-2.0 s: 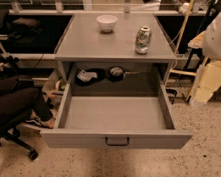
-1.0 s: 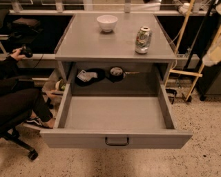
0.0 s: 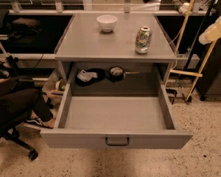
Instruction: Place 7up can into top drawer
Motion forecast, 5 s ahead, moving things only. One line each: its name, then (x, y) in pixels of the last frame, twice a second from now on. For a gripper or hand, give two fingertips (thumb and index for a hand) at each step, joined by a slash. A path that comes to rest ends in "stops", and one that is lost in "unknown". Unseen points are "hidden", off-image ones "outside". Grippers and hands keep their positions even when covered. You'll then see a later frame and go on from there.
7up can: (143, 40) (143, 40) (143, 40) (143, 40) (143, 40) (143, 40) (143, 40) (143, 40) (143, 41) (144, 42) (154, 43)
robot gripper: (201, 41)/(217, 20) (182, 43)/(196, 24) (163, 46)/(175, 27) (148, 49)/(157, 31) (139, 53)/(147, 36) (135, 51)/(143, 36) (134, 48)/(142, 36) (134, 46)/(141, 36) (135, 45)/(141, 37) (136, 45)/(140, 38) (146, 46)/(150, 40)
human hand: (10, 78)/(6, 74) (13, 74)/(13, 74) (17, 71)/(21, 75) (17, 71)/(24, 77) (8, 80)/(20, 84) (16, 81)/(29, 86) (17, 80)/(29, 85) (14, 78)/(25, 84) outside outside outside

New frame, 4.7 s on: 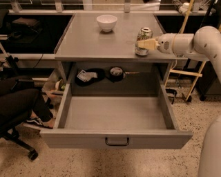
7up can: (144, 42) (159, 44) (174, 45) (182, 49) (170, 65) (161, 79) (159, 80) (145, 97) (137, 107) (133, 111) (133, 111)
robot gripper: (136, 44)/(140, 39) (151, 46)/(154, 40) (165, 48)/(168, 42) (171, 52)/(175, 45) (161, 70)/(164, 61) (153, 85)/(157, 75) (151, 86)/(155, 75) (139, 104)/(143, 92) (132, 114)/(135, 102) (129, 118)/(131, 105) (129, 118)/(131, 105)

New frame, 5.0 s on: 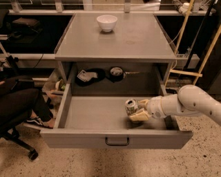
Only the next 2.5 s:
7up can: (133, 111) (138, 112) (139, 113) stops
robot gripper: (129, 118)/(131, 105) (130, 125)/(136, 99) (131, 127)/(137, 97) (145, 124)/(154, 92) (179, 122)/(190, 90) (208, 121)/(220, 90)

